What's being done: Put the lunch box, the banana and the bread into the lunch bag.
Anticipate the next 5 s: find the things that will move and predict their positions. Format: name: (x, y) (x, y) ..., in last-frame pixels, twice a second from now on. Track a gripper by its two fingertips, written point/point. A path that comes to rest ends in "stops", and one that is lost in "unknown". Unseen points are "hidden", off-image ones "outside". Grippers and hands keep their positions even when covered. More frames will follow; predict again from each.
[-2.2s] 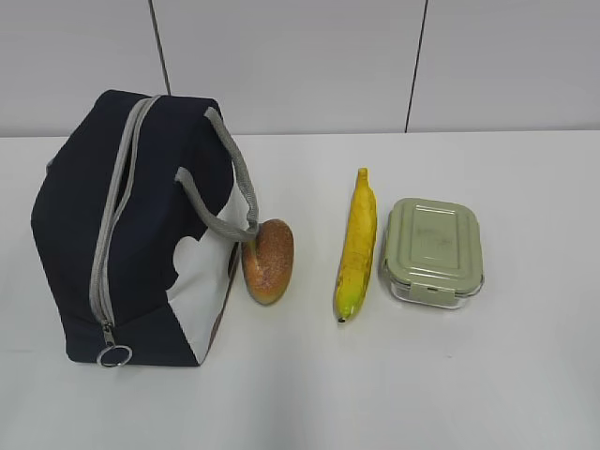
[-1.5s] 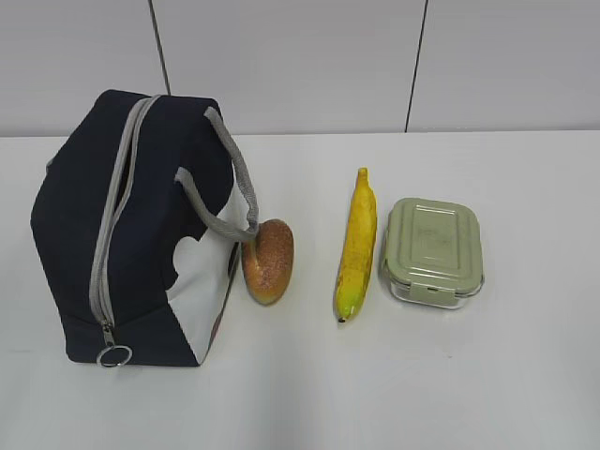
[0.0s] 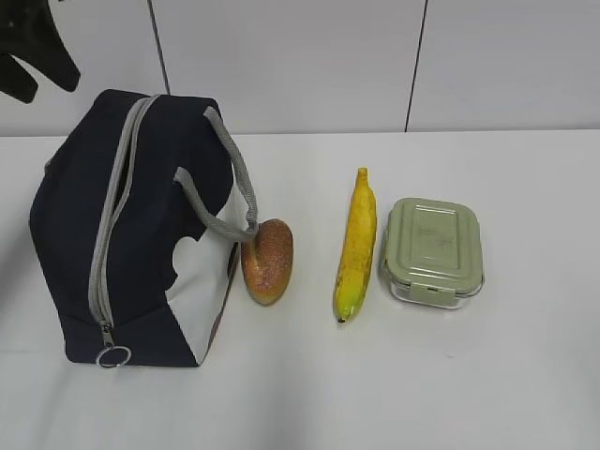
robot's left gripper: (39, 94)/(73, 84) (64, 123)/(97, 114) (89, 138)/(119, 128) (102, 134)/(102, 134) stops
robot's right gripper: outside outside outside outside outside outside outside (547, 323)/(590, 324) (502, 273)/(530, 285) (496, 239)/(518, 255) (486, 237)/(517, 260)

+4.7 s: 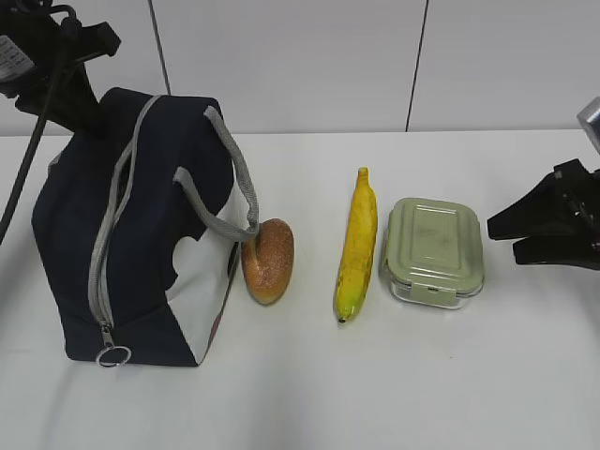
navy lunch bag: (138, 229) (138, 229) (138, 229) (138, 229) (138, 229) (138, 229) (138, 229) (138, 229) (138, 228) (144, 225) (164, 218)
green-lidded lunch box: (433, 251) (433, 251) (433, 251) (433, 251) (433, 251) (431, 251) (429, 251) (426, 251) (415, 245) (389, 200) (325, 145)
brown bread roll: (268, 262) (268, 262) (268, 262) (268, 262) (268, 262) (268, 262) (268, 262) (268, 262) (268, 262) (270, 262) (282, 262)
robot's left gripper: (104, 134)/(105, 134) (105, 134)/(105, 134) (105, 133)/(105, 133) (105, 133)/(106, 133) (106, 133)/(106, 133) (106, 133)/(106, 133) (106, 133)/(106, 133) (106, 133)/(106, 133) (106, 133)/(106, 133) (113, 130)/(113, 130) (150, 109)/(150, 108)
robot's right gripper: (490, 241)/(512, 258) (477, 243)/(509, 270) (465, 238)/(491, 266) (456, 238)/(479, 265) (449, 238)/(471, 263) (450, 238)/(473, 262) (450, 238)/(472, 262) (432, 251)/(457, 271) (433, 248)/(449, 263) (421, 199)/(432, 220) (403, 118)/(413, 147)

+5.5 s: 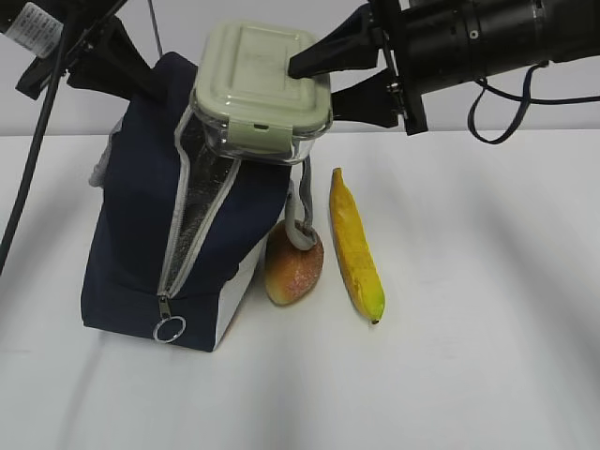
navy lunch bag: (183, 211) (183, 212) (183, 213) (173, 217) (173, 220) (172, 223) (172, 225) (172, 223) (171, 222) (169, 224) (167, 226)
green-lidded lunch box: (262, 93) (236, 154) (229, 179) (200, 176) (196, 197) (193, 218) (190, 232) (186, 234) (181, 236) (176, 237) (173, 237)
brown bread roll: (292, 262) (301, 262) (312, 263) stops
robot's left gripper: (162, 98)/(162, 98) (163, 97)/(163, 96) (159, 101)/(159, 100) (136, 118)/(136, 118) (135, 119)/(135, 119) (131, 123)/(131, 123) (131, 121)/(132, 121) (132, 121)/(132, 121) (132, 121)/(132, 121) (120, 127)/(120, 127) (115, 130)/(115, 130)
robot's right gripper: (288, 81)/(306, 113) (272, 156)/(295, 179) (237, 171)/(263, 193) (201, 153)/(227, 175) (177, 205)/(204, 224) (181, 238)/(207, 256) (173, 235)/(210, 262) (174, 221)/(208, 250) (166, 133)/(204, 167) (310, 123)/(354, 133) (357, 148)/(401, 147)

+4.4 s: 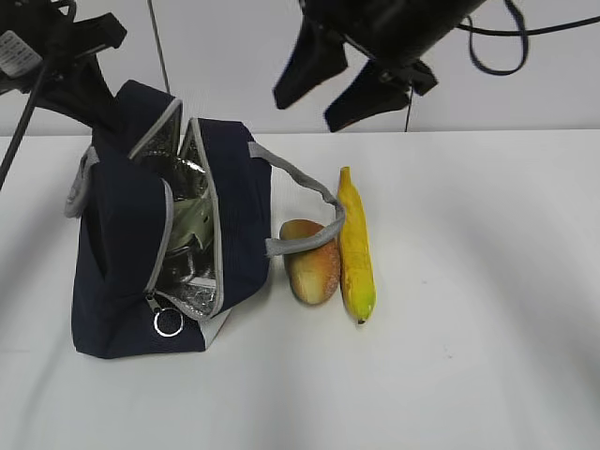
yellow banana: (356, 247) (356, 247) (356, 247) (356, 247) (334, 198) (306, 137) (279, 76) (191, 118) (181, 172) (185, 185) (208, 211)
robot's right gripper: (291, 115)/(334, 129) (361, 143)/(406, 142) (346, 200)/(388, 200) (344, 232)/(384, 233) (340, 249)/(375, 251) (369, 233)/(394, 231) (300, 64)/(325, 73) (162, 107)/(188, 117) (160, 173)/(183, 181) (151, 161)/(179, 173) (139, 159)/(182, 180)

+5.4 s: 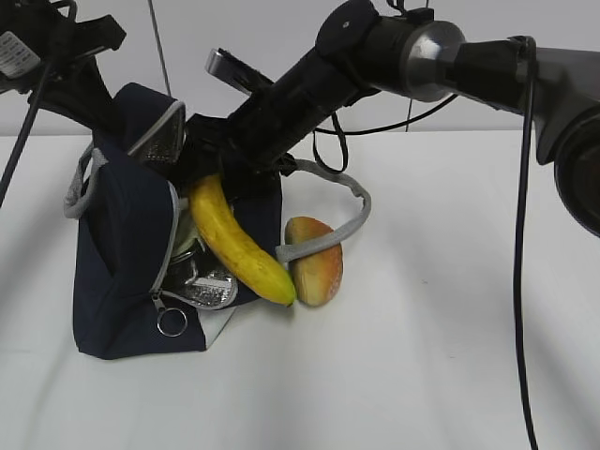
yellow banana: (231, 236) (208, 207) (186, 184) (169, 178) (172, 183) (178, 189) stops
robot's right gripper: (175, 194)/(216, 200) (189, 196)/(209, 199) (172, 128)/(193, 139) (151, 133)/(170, 148) (140, 140)/(185, 171) (177, 142)/(225, 156) (231, 59)/(278, 61) (341, 192)/(385, 177) (341, 271)/(383, 255) (303, 289)/(355, 276) (295, 293)/(345, 281)

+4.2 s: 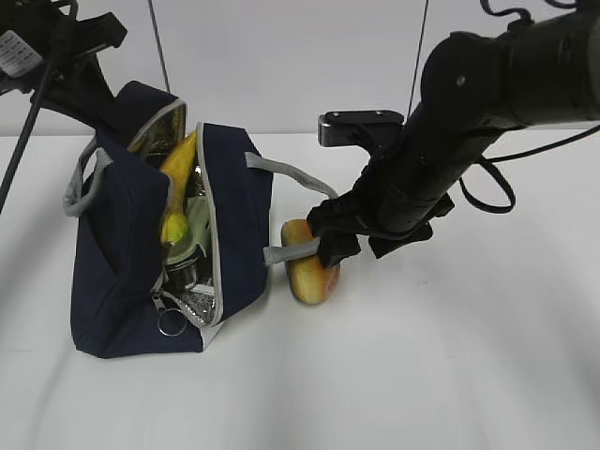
yellow banana: (178, 190) (177, 191) (176, 191) (175, 191) (175, 191) (175, 191) (175, 191) (175, 191) (175, 192) (174, 197) (173, 201)
brown bread roll: (310, 262) (309, 256) (308, 250) (305, 243) (302, 235) (308, 235) (376, 201) (382, 140) (207, 103) (179, 134) (150, 166)
robot's left gripper: (121, 127)/(122, 127) (121, 127)/(121, 127) (119, 128)/(119, 128) (119, 128)/(119, 128) (118, 128)/(118, 128) (118, 128)/(118, 128) (118, 128)/(118, 128) (118, 128)/(118, 128) (118, 128)/(118, 128) (108, 130)/(108, 130) (106, 129)/(106, 129)
robot's right gripper: (328, 267)/(370, 253) (299, 283)/(351, 271) (288, 281)/(337, 270) (279, 265)/(328, 256) (279, 254)/(324, 249) (292, 256)/(325, 250) (368, 220)/(400, 210) (376, 151)/(412, 139) (198, 133)/(237, 126) (158, 190)/(195, 188) (131, 189)/(171, 192)

